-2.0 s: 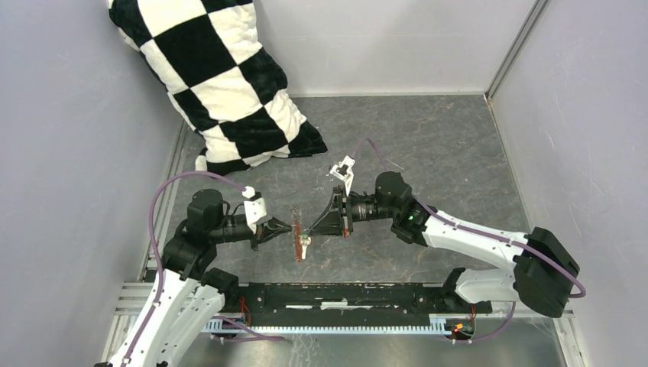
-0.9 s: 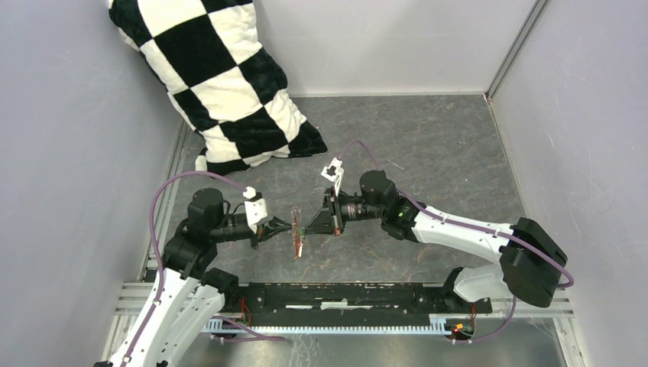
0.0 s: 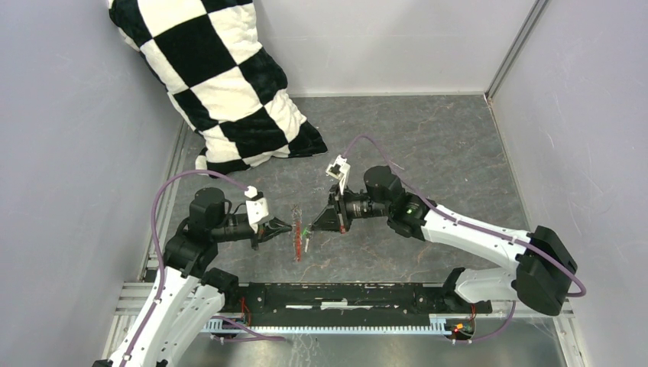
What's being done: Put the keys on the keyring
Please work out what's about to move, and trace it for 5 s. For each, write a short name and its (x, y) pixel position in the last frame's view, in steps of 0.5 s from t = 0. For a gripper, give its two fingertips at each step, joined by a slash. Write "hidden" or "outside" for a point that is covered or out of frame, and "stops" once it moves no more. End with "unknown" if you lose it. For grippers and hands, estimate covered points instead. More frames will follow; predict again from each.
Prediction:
robot's right gripper: (311, 226)/(311, 226) (303, 226)/(303, 226) (301, 226)/(301, 226) (300, 225)/(300, 225) (299, 224)/(299, 224) (299, 224)/(299, 224) (307, 230)/(307, 230) (306, 232)/(306, 232) (301, 231)/(301, 231) stops

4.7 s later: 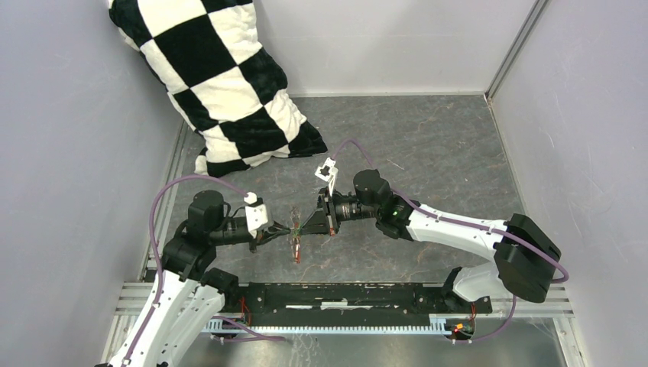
key with green tag: (297, 238) (296, 237) (295, 236) (292, 237) (290, 237) (304, 227) (332, 212) (354, 219) (368, 228) stops
robot's right gripper: (299, 231)/(299, 231) (298, 230)/(298, 230) (296, 230)/(296, 230) (294, 230)/(294, 230) (289, 227)/(289, 227) (293, 227)/(293, 227) (335, 202)/(335, 202) (360, 219)/(360, 219) (355, 210)/(357, 207) (349, 185)/(354, 176) (349, 191)/(352, 174)

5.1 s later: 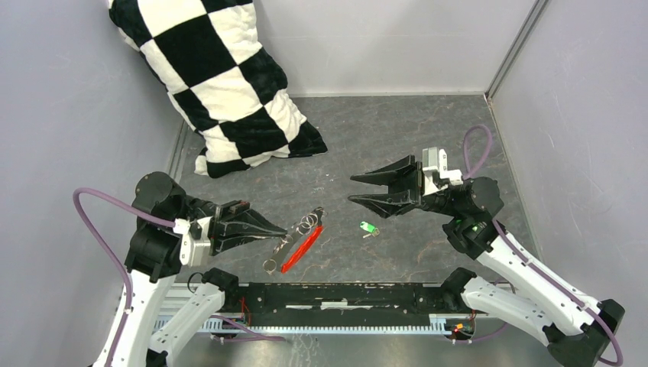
metal keyring holder with red handle: (297, 242) (297, 242) (295, 244) (298, 252) (293, 260) (294, 260) (306, 251) (311, 239) (315, 230) (309, 231) hidden
robot's left gripper: (286, 234)/(286, 234) (288, 232)/(288, 232) (289, 235)/(289, 235) (288, 243)/(288, 243) (288, 244)/(288, 244) (287, 247)/(287, 247) (292, 218)/(288, 253) (300, 214)/(296, 234) (304, 219)/(297, 241) (298, 216)/(295, 242) (299, 222)/(298, 228)
robot's right gripper: (350, 194)/(352, 175) (326, 219)/(322, 190) (306, 235)/(299, 205) (304, 242)/(298, 229) (299, 251)/(293, 240) (298, 247)/(294, 240) (303, 241)/(300, 233) (309, 227)/(307, 218) (313, 220)/(312, 212) (308, 224)/(306, 216) (300, 225)/(299, 217)

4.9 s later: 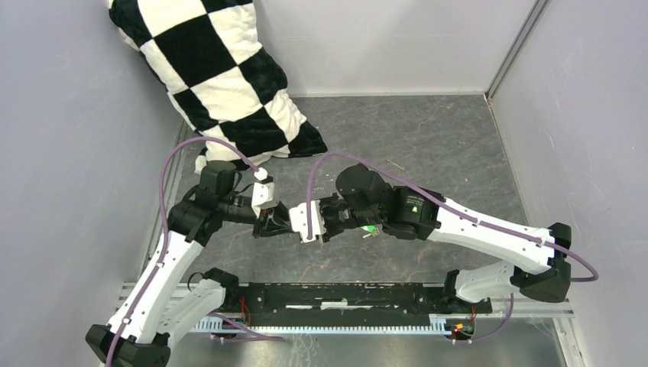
metal keyring holder with red handle: hidden (308, 227) (306, 223) (307, 210) (309, 178) (307, 147) (301, 140) (293, 141) (310, 144) (334, 215) (344, 255)
robot's left gripper: (299, 221)/(298, 229) (299, 227)/(298, 232) (301, 217)/(302, 223) (305, 205)/(305, 210) (304, 154)/(306, 159) (297, 136)/(299, 142) (288, 127)/(290, 132) (272, 122)/(276, 126) (279, 176)/(294, 205) (286, 217)/(288, 249) (303, 232)/(298, 259)
robot's right gripper: (301, 224)/(300, 216) (293, 224)/(292, 216) (281, 216)/(280, 185) (338, 186)/(355, 150) (327, 219)/(339, 196) (285, 162)/(290, 146) (289, 152)/(289, 134) (292, 143)/(292, 143) (321, 147)/(321, 147) (346, 235)/(346, 235) (337, 253)/(337, 253)

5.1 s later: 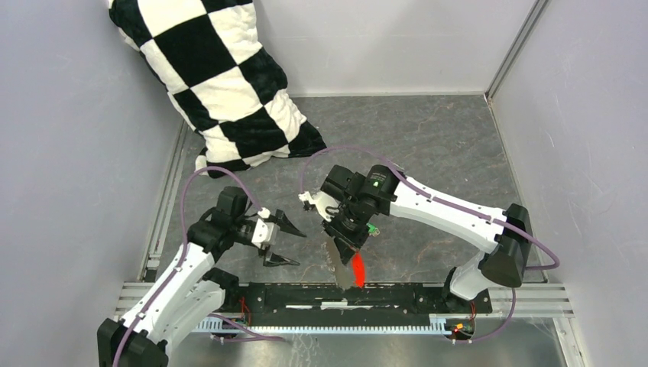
metal keyring holder with red handle: (345, 263) (346, 269) (333, 265) (327, 260) (326, 257) (326, 256) (327, 256) (316, 257) (315, 244) (318, 225) (324, 216)
robot's left gripper: (306, 237)/(300, 263) (312, 246)/(305, 265) (313, 254)/(308, 265) (312, 259)/(310, 263) (313, 251)/(311, 256) (313, 250)/(312, 253) (312, 251)/(312, 251) (309, 249)/(309, 249) (309, 243)/(309, 243) (318, 217)/(318, 217) (322, 208)/(322, 208)
robot's right gripper: (345, 261)/(345, 261) (346, 265)/(346, 265) (331, 260)/(331, 260) (329, 255)/(329, 255) (327, 253)/(327, 253) (327, 252)/(327, 252) (327, 252)/(327, 252) (318, 244)/(332, 235) (326, 208)/(339, 183) (324, 201)/(330, 172) (331, 213)/(330, 189)

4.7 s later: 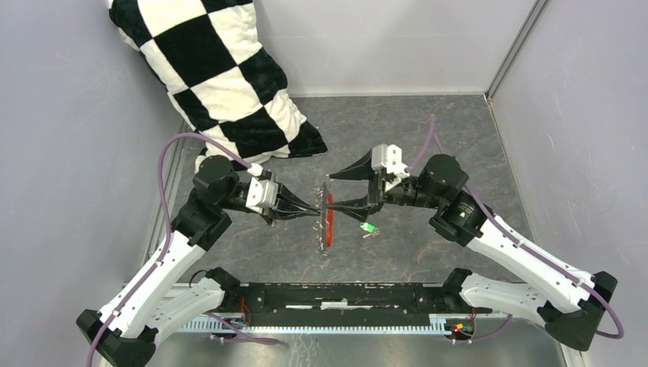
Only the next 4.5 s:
metal keyring holder with red handle: (325, 218) (324, 215) (323, 212) (324, 210) (324, 212) (319, 226) (316, 231) (314, 243) stops
robot's left gripper: (320, 213)/(320, 213) (323, 204)/(323, 204) (322, 201)/(322, 201) (320, 197)/(320, 205) (316, 199)/(317, 211) (318, 212)/(317, 220) (316, 219)/(316, 219) (312, 237)/(312, 237) stops
robot's right gripper: (327, 204)/(330, 176) (330, 215)/(329, 196) (325, 208)/(324, 199) (325, 198)/(325, 198) (328, 207)/(328, 207) (320, 213)/(320, 213) (317, 218)/(317, 218) (332, 216)/(333, 201) (335, 221)/(334, 203) (339, 229)/(337, 212)

